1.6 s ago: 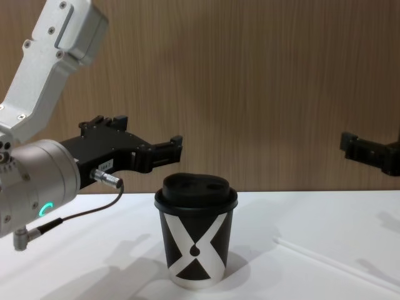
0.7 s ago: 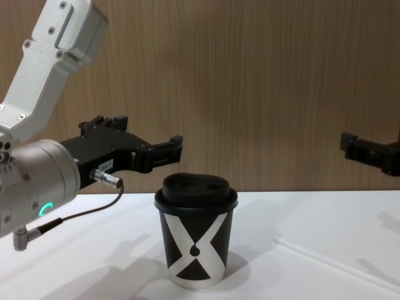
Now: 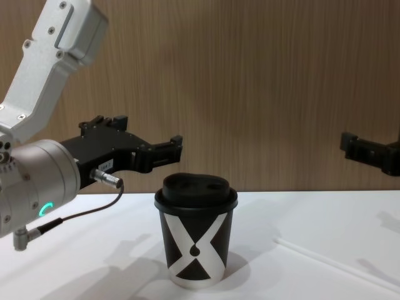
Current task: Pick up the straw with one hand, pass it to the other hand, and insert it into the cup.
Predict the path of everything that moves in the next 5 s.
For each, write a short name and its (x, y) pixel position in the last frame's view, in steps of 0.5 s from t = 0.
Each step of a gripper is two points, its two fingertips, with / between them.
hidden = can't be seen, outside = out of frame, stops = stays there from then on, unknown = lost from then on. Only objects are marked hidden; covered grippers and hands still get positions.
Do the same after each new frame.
right gripper: (347, 141)/(399, 133) (343, 166)/(395, 154) (339, 191)/(390, 176) (347, 215)/(392, 197) (354, 238)/(393, 218) (355, 250)/(391, 231) (355, 262)/(389, 244) (356, 274)/(386, 256) (359, 273)/(383, 259) (362, 272)/(379, 262) (368, 272)/(377, 265)

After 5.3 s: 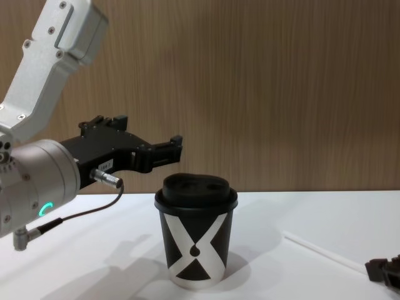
white straw: (360, 268) (358, 264) (354, 214) (326, 164) (299, 114) (268, 76) (234, 55) (224, 44) (222, 41) stops
left gripper: (177, 144)/(121, 122) (177, 144)/(121, 122) (177, 144)/(121, 122) (177, 144)/(121, 122) (177, 144)/(121, 122) (177, 144)/(121, 122) (177, 144)/(121, 122) (177, 144)/(121, 122) (183, 121)/(127, 107) (187, 77)/(134, 77) (183, 30)/(133, 45)
right gripper: (373, 271)/(377, 268) (371, 266)/(376, 262) (366, 216)/(371, 213) (335, 166)/(339, 163) (304, 116)/(308, 113) (272, 79)/(276, 76) (240, 59)/(244, 56) (227, 44)/(232, 43) (225, 40)/(230, 38) (223, 37)/(228, 36) (223, 37)/(228, 36)

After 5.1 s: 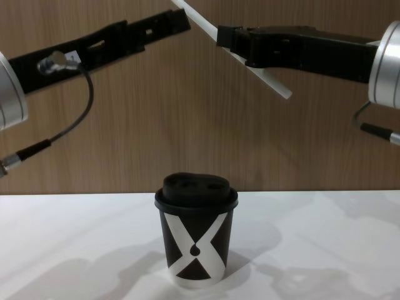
white straw: (221, 39) (221, 39) (221, 39) (221, 39) (221, 39) (221, 39) (222, 41) (218, 49) (216, 54) (212, 59) (208, 65)
left gripper: (182, 20)/(132, 39) (182, 0)/(144, 34) (183, 0)/(152, 37) (195, 0)/(169, 32) (195, 0)/(178, 19) (196, 0)/(188, 5) (189, 0)/(189, 0) (187, 0)/(187, 0) (188, 0)/(186, 0) (191, 0)/(188, 1) (195, 0)/(191, 2)
right gripper: (223, 37)/(228, 36) (223, 37)/(228, 36) (223, 37)/(228, 36) (223, 37)/(228, 36) (223, 37)/(228, 36) (223, 37)/(228, 36) (223, 37)/(228, 36) (212, 37)/(232, 34) (199, 38)/(242, 33) (215, 50)/(261, 41) (232, 62)/(279, 49)

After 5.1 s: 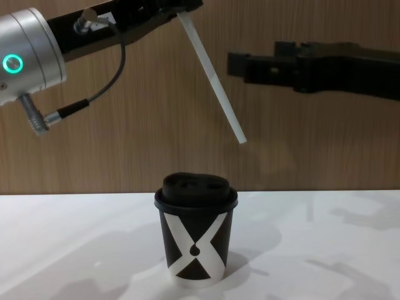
white straw: (207, 66) (207, 70) (200, 74) (192, 83) (189, 90) (189, 91) (195, 91) (198, 93) (200, 105) (210, 133) (220, 161)
left gripper: (196, 0)/(192, 2) (201, 1)/(195, 5) (198, 5)/(192, 9) (194, 18)/(187, 20) (192, 32)/(185, 33) (192, 39)/(184, 40) (200, 41)/(192, 42) (203, 45)/(196, 46) (207, 52)/(198, 53) (219, 66)/(207, 67) (231, 80)/(216, 82)
right gripper: (235, 64)/(283, 51) (253, 78)/(300, 63) (259, 82)/(305, 66) (261, 84)/(307, 68) stops

